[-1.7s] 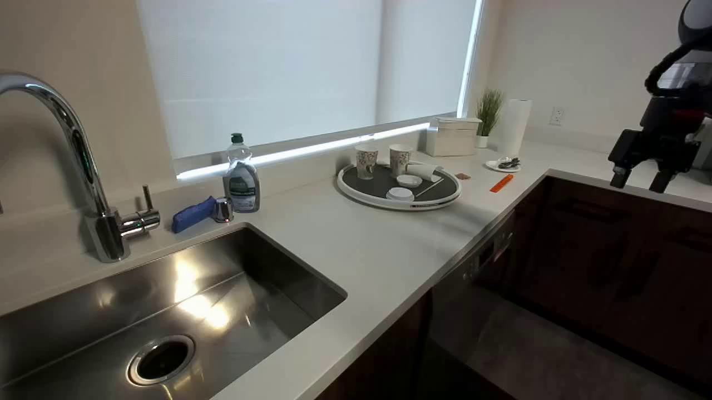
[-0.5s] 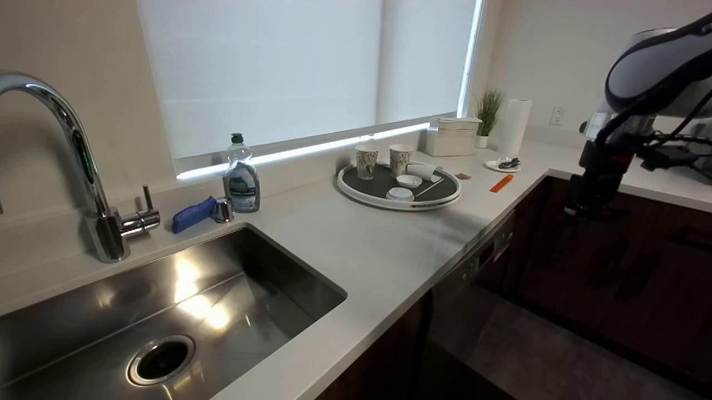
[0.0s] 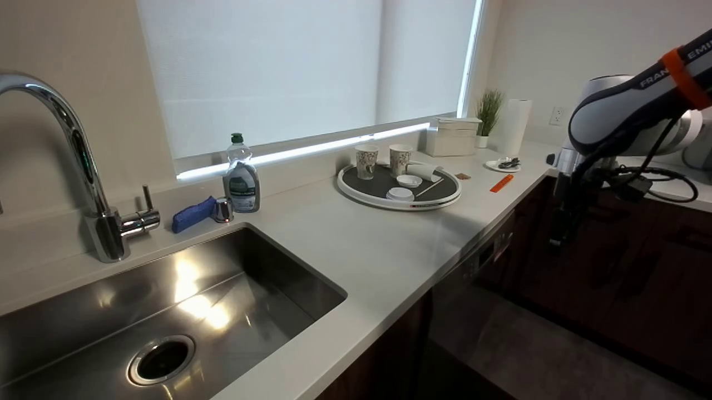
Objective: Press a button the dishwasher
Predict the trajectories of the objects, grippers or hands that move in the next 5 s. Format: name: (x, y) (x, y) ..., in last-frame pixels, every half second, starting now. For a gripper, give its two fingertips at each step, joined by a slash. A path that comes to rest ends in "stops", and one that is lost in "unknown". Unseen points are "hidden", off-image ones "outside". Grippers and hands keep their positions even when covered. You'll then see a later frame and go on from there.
gripper: (566, 243)/(554, 254) (563, 244)/(552, 256) (540, 263)/(532, 278) (526, 278)/(518, 293) (506, 280)/(496, 293) (496, 281)/(490, 287) (486, 278)/(485, 278) (482, 276)/(482, 276) stops

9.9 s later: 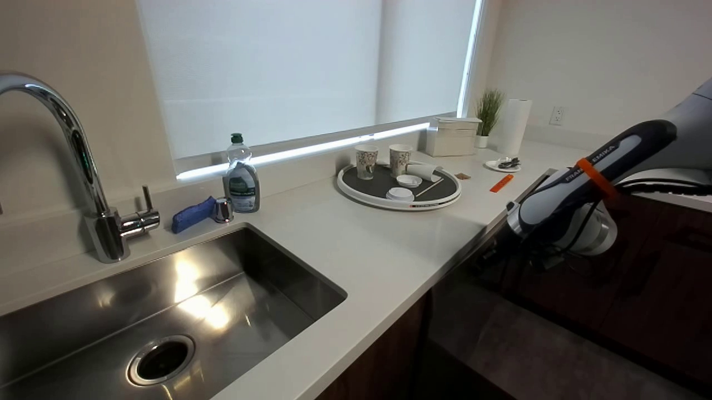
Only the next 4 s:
gripper: (474, 274)/(474, 274) (474, 274)/(474, 274) (474, 272)/(474, 272) (474, 272)/(474, 272) (474, 272)/(474, 272) (474, 272)/(474, 272) (474, 273)/(474, 273) (475, 268)/(475, 268) (494, 267)/(494, 267)

